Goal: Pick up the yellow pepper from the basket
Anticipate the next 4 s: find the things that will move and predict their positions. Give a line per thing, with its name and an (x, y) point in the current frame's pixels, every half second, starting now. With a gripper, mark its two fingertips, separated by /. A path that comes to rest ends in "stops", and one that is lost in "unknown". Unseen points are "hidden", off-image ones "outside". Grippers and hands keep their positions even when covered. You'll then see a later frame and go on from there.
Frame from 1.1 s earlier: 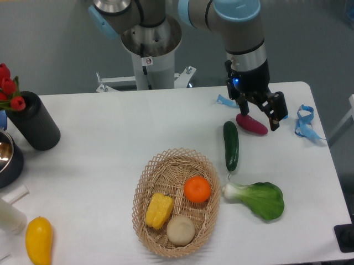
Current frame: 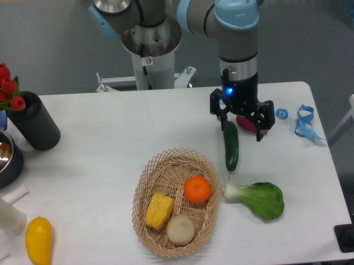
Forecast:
yellow pepper: (159, 210) (159, 210) (159, 210) (159, 210) (159, 210) (159, 210) (161, 211) (164, 212) (179, 211)
gripper: (259, 138)/(227, 128) (246, 152)/(211, 146) (217, 177)/(185, 168) (186, 198)/(157, 186) (174, 205)/(146, 192) (173, 207)/(146, 194) (170, 207)/(155, 200) (168, 206)/(163, 204) (187, 201)/(181, 199)

